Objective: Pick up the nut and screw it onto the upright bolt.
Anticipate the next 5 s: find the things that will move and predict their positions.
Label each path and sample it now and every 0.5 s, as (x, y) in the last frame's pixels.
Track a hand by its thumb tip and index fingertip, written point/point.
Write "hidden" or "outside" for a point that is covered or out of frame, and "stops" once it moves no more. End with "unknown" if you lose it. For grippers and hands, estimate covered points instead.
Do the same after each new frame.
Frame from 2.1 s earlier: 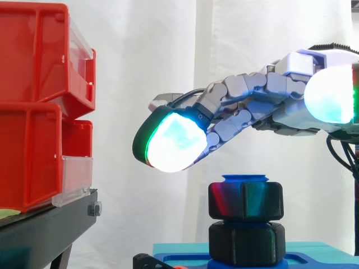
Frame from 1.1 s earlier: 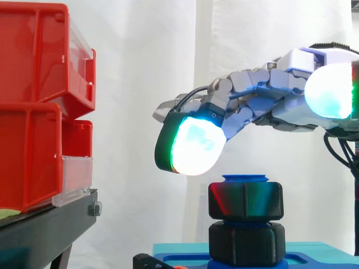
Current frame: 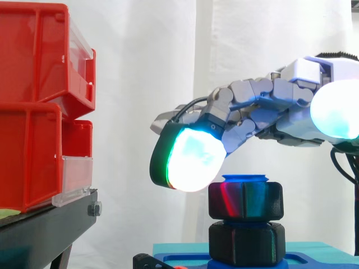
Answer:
robot hand with glowing fingertips: (328, 114)/(182, 180) (334, 124)/(185, 189) (330, 114)/(187, 177) (324, 92)/(188, 150) (313, 49)/(168, 95) (286, 53)/(159, 115) (279, 65)/(159, 138) (287, 84)/(165, 162) (294, 103)/(171, 186) (295, 99)/(187, 187) (295, 100)/(202, 182)

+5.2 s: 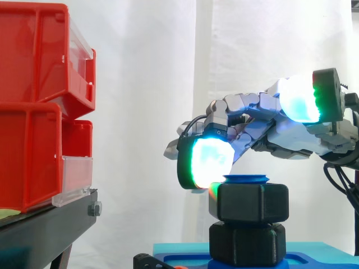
robot hand with glowing fingertips: (295, 101)/(208, 180) (294, 112)/(223, 181) (292, 112)/(242, 176) (284, 94)/(200, 159) (275, 40)/(154, 103) (279, 49)/(147, 123) (291, 81)/(158, 154) (303, 104)/(167, 176) (316, 123)/(175, 192) (321, 134)/(179, 194) (321, 137)/(188, 193)

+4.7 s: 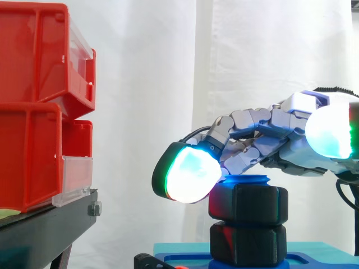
robot hand with glowing fingertips: (321, 136)/(181, 192) (320, 138)/(194, 193) (315, 141)/(212, 192) (310, 139)/(230, 189) (303, 121)/(209, 165) (296, 97)/(181, 129) (305, 112)/(174, 145) (317, 136)/(177, 176) (321, 153)/(184, 190) (317, 155)/(191, 191) (310, 155)/(212, 189)

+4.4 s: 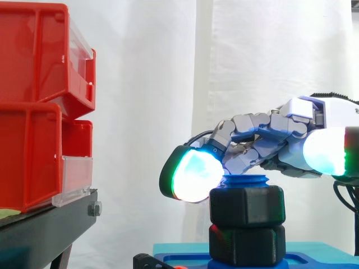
robot hand with glowing fingertips: (318, 155)/(187, 192) (311, 155)/(208, 189) (304, 156)/(228, 187) (296, 151)/(236, 183) (294, 115)/(183, 146) (302, 96)/(161, 137) (310, 100)/(167, 151) (317, 110)/(176, 161) (320, 124)/(181, 174) (306, 151)/(173, 201) (299, 167)/(190, 226)

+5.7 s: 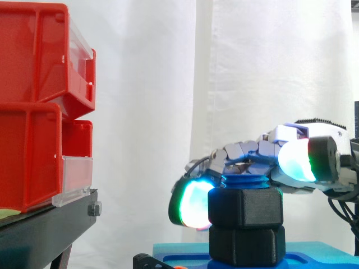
robot hand with glowing fingertips: (292, 163)/(193, 220) (292, 155)/(187, 212) (298, 165)/(187, 222) (297, 171)/(194, 225) (294, 176)/(216, 230) (289, 167)/(207, 216) (285, 146)/(180, 192) (289, 135)/(174, 193) (293, 134)/(179, 199) (296, 141)/(187, 206) (296, 155)/(198, 214)

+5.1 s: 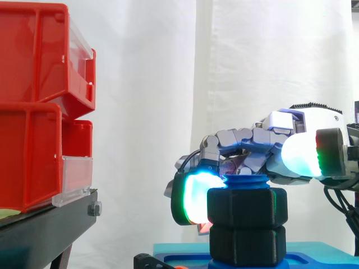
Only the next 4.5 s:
robot hand with glowing fingertips: (296, 157)/(201, 216) (289, 157)/(223, 218) (282, 141)/(205, 202) (286, 127)/(164, 177) (293, 127)/(160, 186) (294, 140)/(167, 209) (293, 152)/(194, 223) (289, 153)/(204, 222) (288, 154)/(213, 225) (288, 157)/(214, 226)

